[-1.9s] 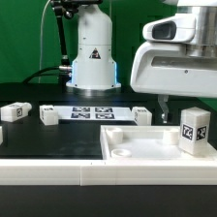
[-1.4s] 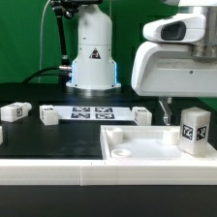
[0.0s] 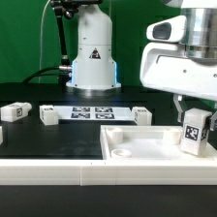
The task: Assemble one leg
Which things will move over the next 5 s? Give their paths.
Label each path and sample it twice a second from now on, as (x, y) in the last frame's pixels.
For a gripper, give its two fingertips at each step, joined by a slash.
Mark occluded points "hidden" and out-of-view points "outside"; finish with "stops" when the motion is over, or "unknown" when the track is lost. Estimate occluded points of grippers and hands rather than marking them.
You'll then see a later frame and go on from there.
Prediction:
gripper: (189, 123)/(208, 127) (192, 123)/(207, 129) (185, 121)/outside (180, 123)/outside (178, 125)/outside (179, 126)/outside (189, 125)/(208, 126) (186, 125)/(206, 128) (187, 124)/(203, 129) (186, 123)/(202, 130) (178, 123)/(214, 132)

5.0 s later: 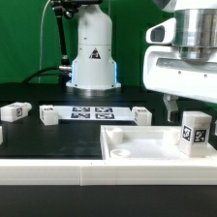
gripper: (178, 123)/(214, 132) (178, 124)/outside (177, 126)/outside (182, 127)/(215, 128) (189, 127)/(208, 128) (186, 127)/(205, 130) (186, 126)/(201, 130) (186, 126)/(200, 131) (175, 124)/(215, 133) (179, 127)/outside (177, 129)/(215, 128)

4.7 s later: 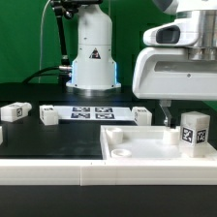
gripper: (176, 128)/outside (177, 129)/(215, 128) (182, 129)/(207, 129) (186, 129)/(205, 130) (185, 128)/(204, 131) (187, 127)/(202, 131) (185, 126)/(205, 133) (177, 126)/outside (175, 127)/outside (178, 127)/outside (185, 128)/(210, 129)

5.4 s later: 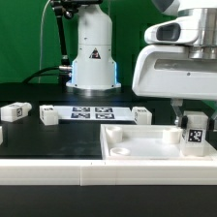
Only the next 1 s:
white table leg with tags: (194, 134) (190, 134) (186, 134)
white square tabletop: (156, 143) (154, 142) (151, 142)
gripper: (187, 128)/(207, 130) (181, 127)/(201, 130) (168, 125)/(202, 132)

